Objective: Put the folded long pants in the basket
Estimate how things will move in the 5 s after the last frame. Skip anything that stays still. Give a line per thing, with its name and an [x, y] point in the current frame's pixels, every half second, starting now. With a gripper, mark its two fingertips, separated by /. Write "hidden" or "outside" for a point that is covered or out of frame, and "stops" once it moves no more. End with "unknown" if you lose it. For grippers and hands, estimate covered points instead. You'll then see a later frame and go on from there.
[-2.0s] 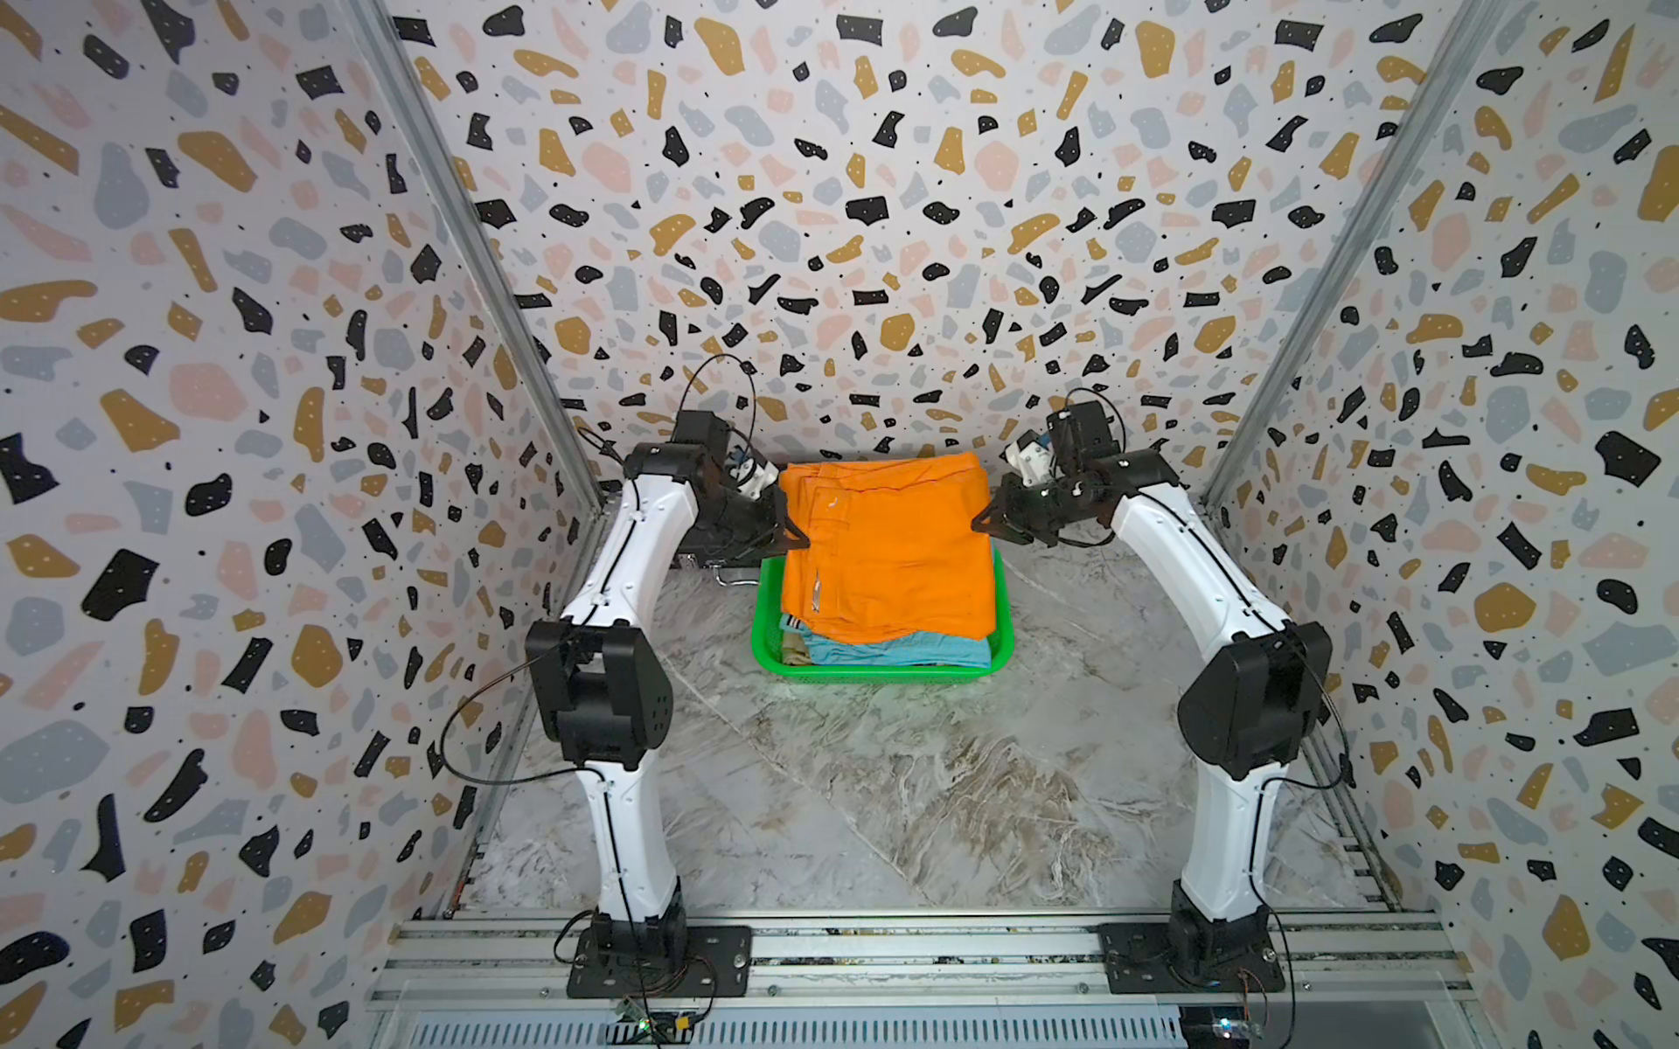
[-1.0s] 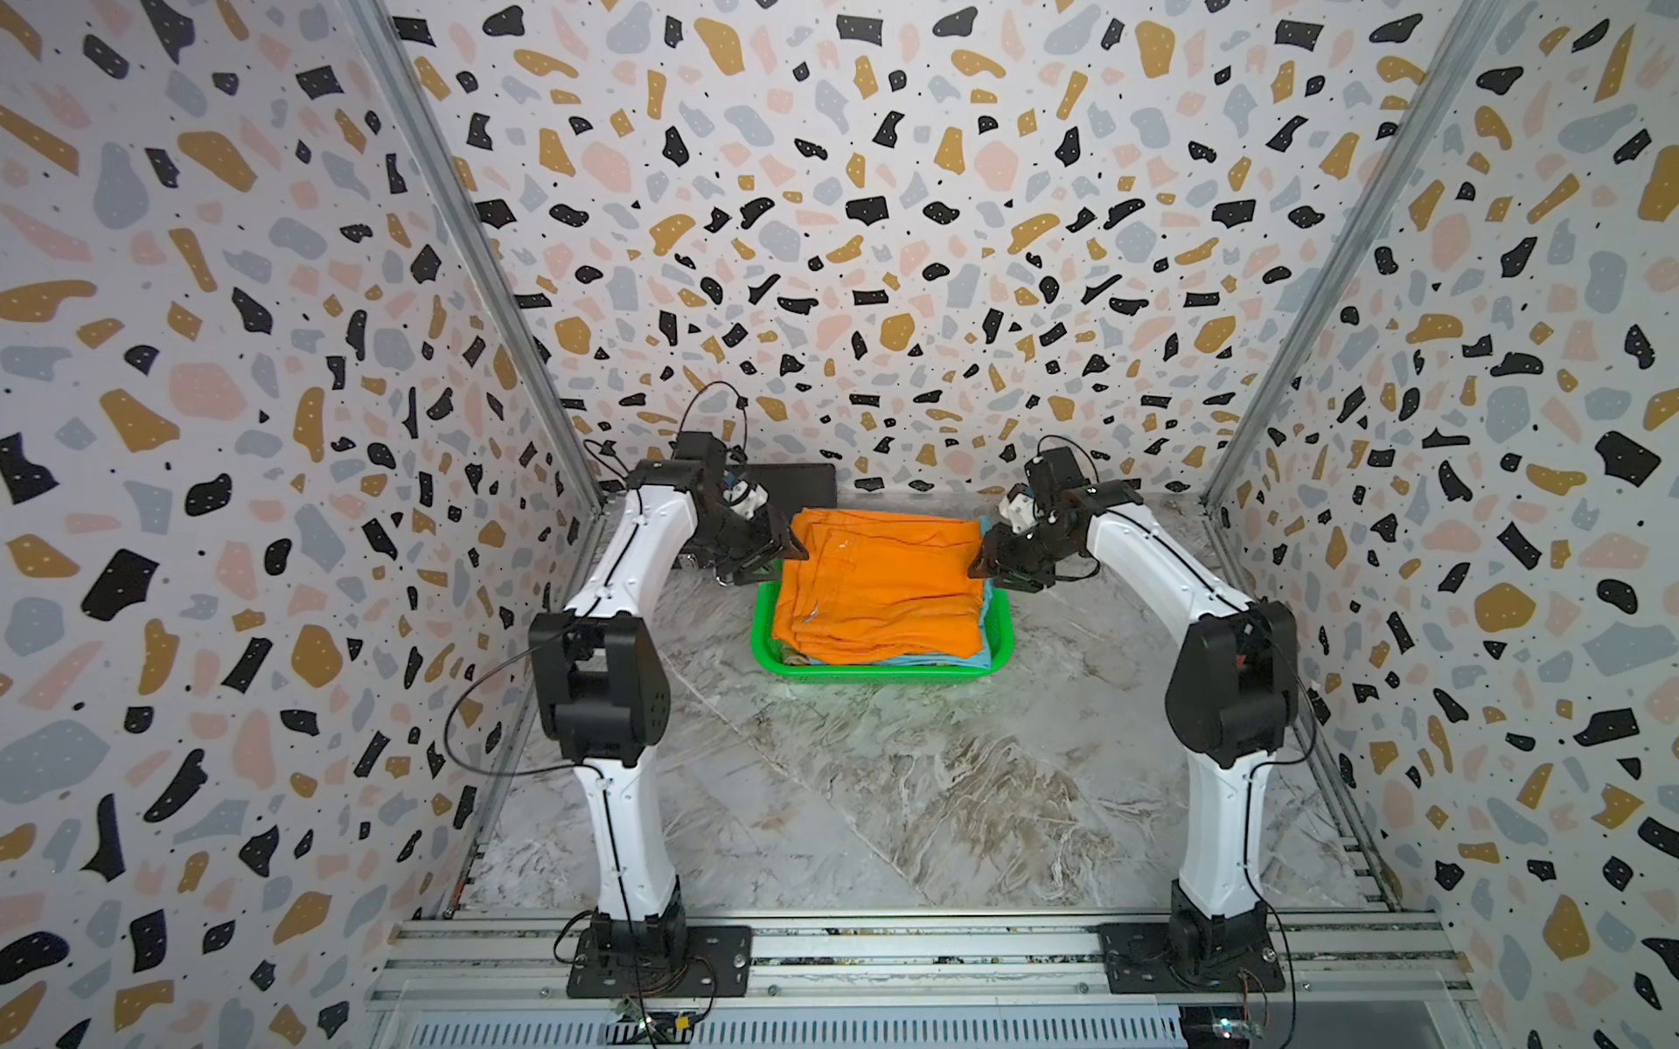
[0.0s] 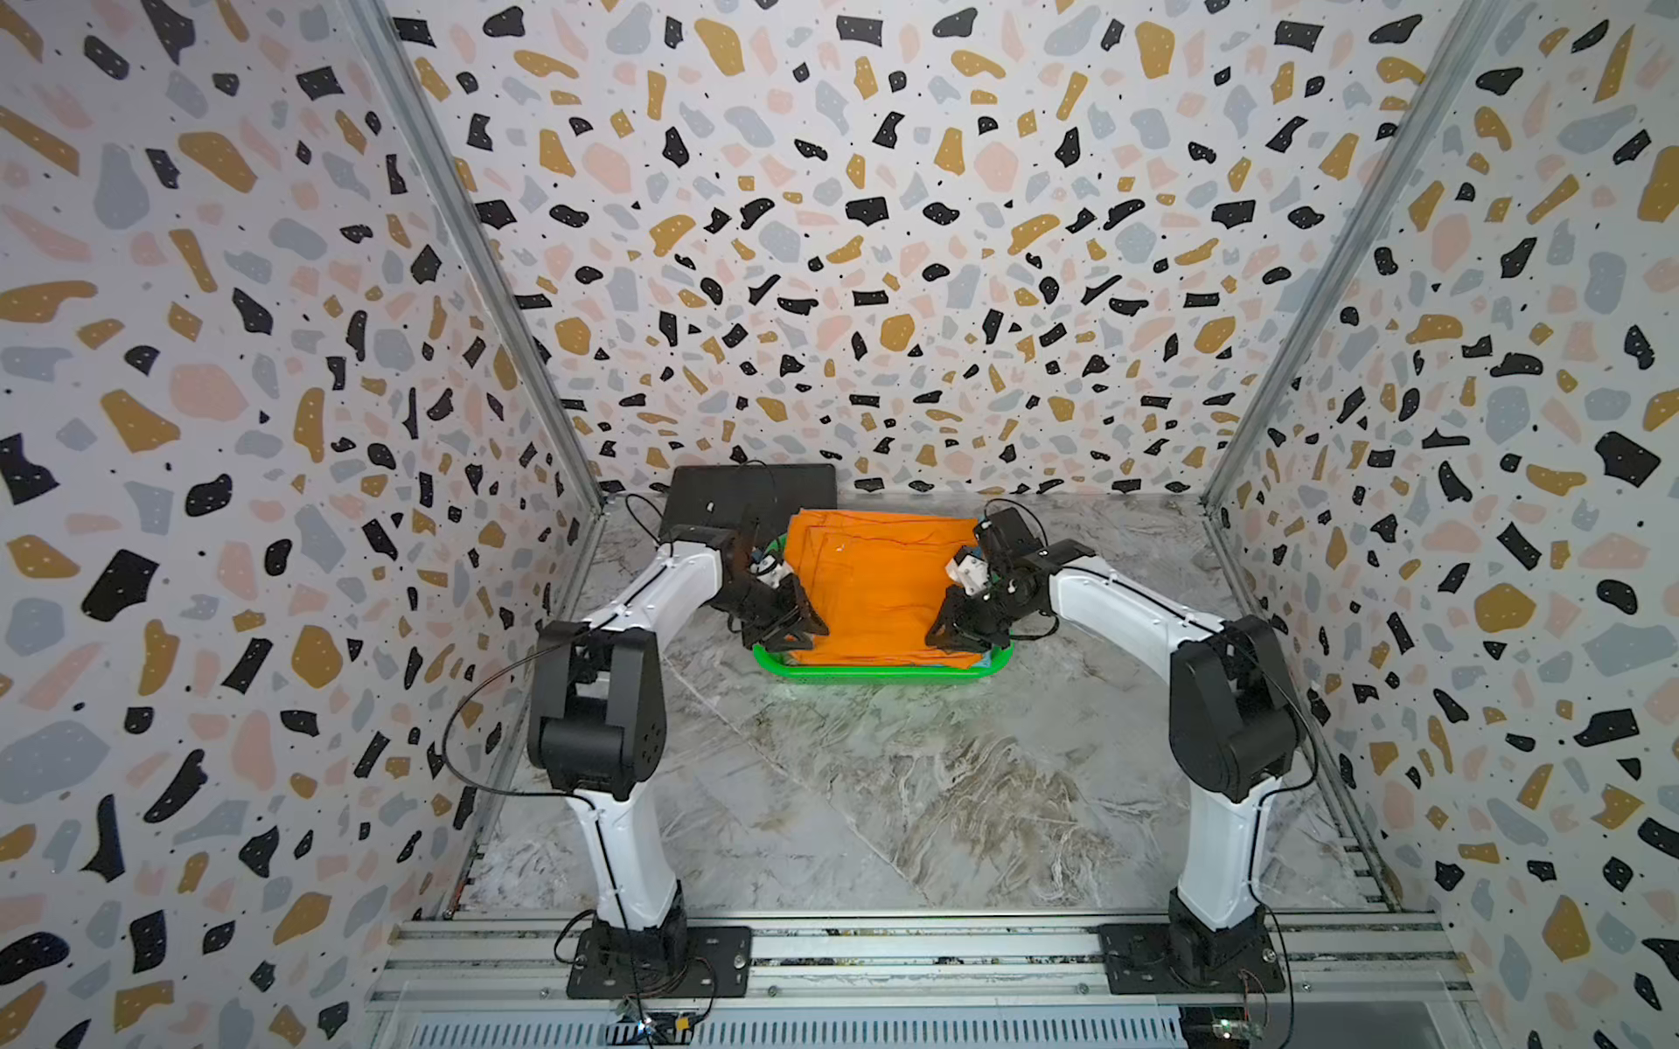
left gripper: [826, 629]/[808, 645] [831, 534]/[813, 550] [828, 541]/[814, 560] [754, 562]/[782, 578] [637, 658]/[737, 650] [635, 681]/[730, 673] [645, 663]/[732, 656] stops
right gripper: [942, 648]/[926, 637] [944, 569]/[933, 555] [949, 574]/[946, 554] [1012, 602]/[1038, 578] [1076, 669]/[1168, 663] [1098, 662]/[1188, 660] stops

